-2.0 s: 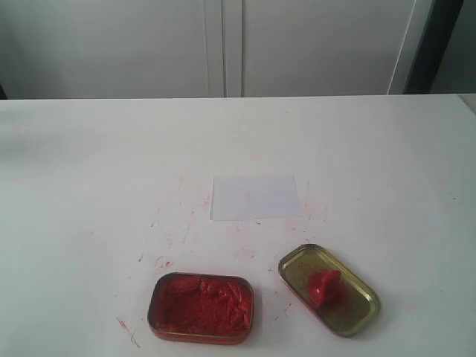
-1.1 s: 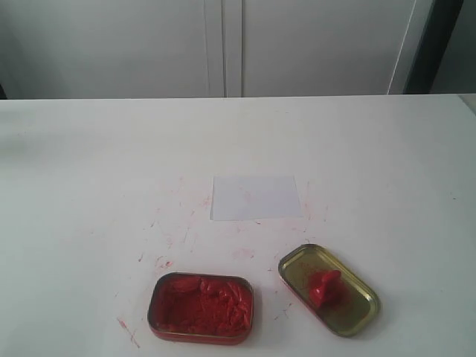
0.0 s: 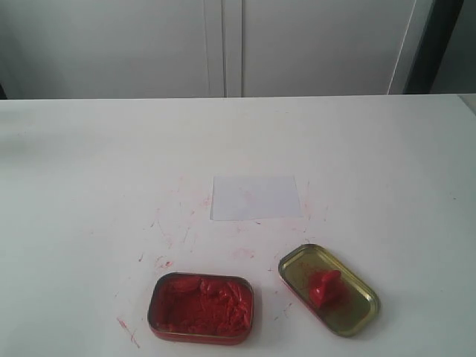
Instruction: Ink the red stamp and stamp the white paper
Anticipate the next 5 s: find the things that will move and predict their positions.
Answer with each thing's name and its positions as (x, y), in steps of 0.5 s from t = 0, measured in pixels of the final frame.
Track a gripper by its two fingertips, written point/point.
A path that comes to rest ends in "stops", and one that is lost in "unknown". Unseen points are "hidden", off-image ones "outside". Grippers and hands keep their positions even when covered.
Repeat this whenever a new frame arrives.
robot's right gripper: outside outside outside outside (457, 207)/(457, 207) (411, 233)/(411, 233) (370, 246)/(370, 246) (351, 257)/(351, 257) (337, 265)/(336, 262) (337, 276)/(325, 251) (337, 289)/(325, 264)

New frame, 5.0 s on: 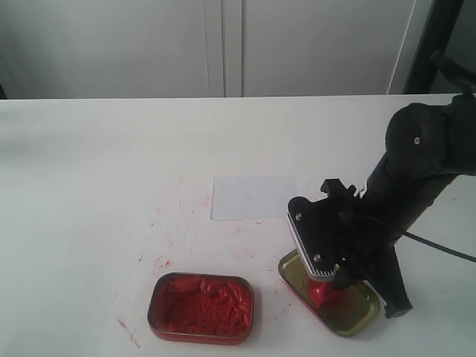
red stamp: (325, 288) (325, 288) (325, 288) (325, 289) (315, 257) (270, 245) hidden hidden hidden hidden hidden
robot's right gripper: (337, 289)/(325, 264) (333, 295)/(323, 270) (328, 294)/(319, 269) (326, 296)/(319, 276) (318, 271)/(317, 261) (242, 248)/(245, 239) (193, 294)/(197, 284) (190, 301)/(194, 291) (192, 313)/(195, 305) (189, 307)/(193, 298) (183, 291)/(188, 283)

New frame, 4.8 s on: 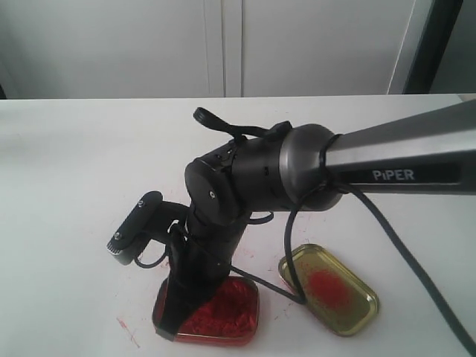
red stamp: hidden (196, 295) (196, 282) (195, 260) (207, 237) (226, 214) (246, 191) (253, 187) (253, 190) (254, 193) (245, 192)
white paper: (256, 198) (256, 198) (256, 198) (256, 198) (256, 198) (256, 198) (256, 198) (255, 197) (254, 197) (255, 201) (245, 199)
robot's right gripper: (187, 301)/(192, 292) (181, 295)/(186, 287) (183, 289)/(189, 283) (184, 283)/(190, 277) (203, 189)/(209, 184) (235, 173)/(241, 171) (247, 179)/(252, 177) (248, 199)/(253, 196) (248, 199)/(253, 197) (246, 188)/(252, 186) (238, 186)/(244, 185)

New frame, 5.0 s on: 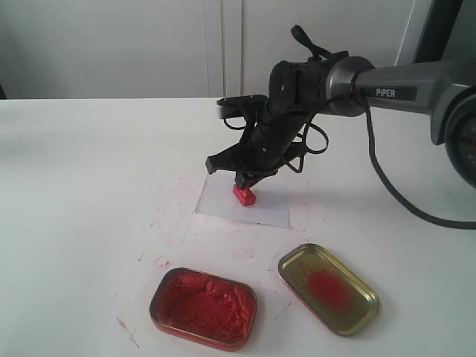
red stamp: (245, 192) (252, 189) (262, 193) (273, 196) (303, 196) (323, 202) (321, 215) (324, 219) (328, 220) (332, 221) (332, 221)
robot's right gripper: (238, 186)/(244, 185) (246, 182)/(252, 182) (246, 182)/(252, 182) (250, 184)/(257, 184) (296, 187)/(302, 188) (314, 192)/(319, 195) (314, 204)/(318, 208) (316, 209)/(320, 212) (315, 205)/(330, 214) (339, 197)/(358, 212) (346, 193)/(366, 207)

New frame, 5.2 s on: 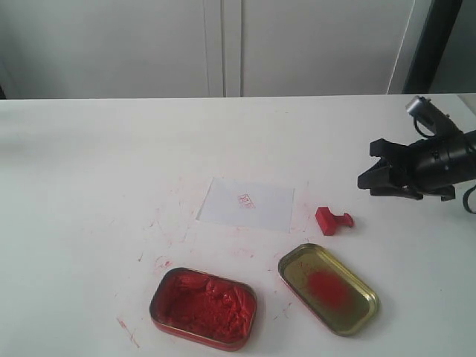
robot's right gripper: (355, 182)/(366, 189) (390, 182)/(390, 182) (448, 182)/(448, 182) outside outside outside outside outside outside outside outside

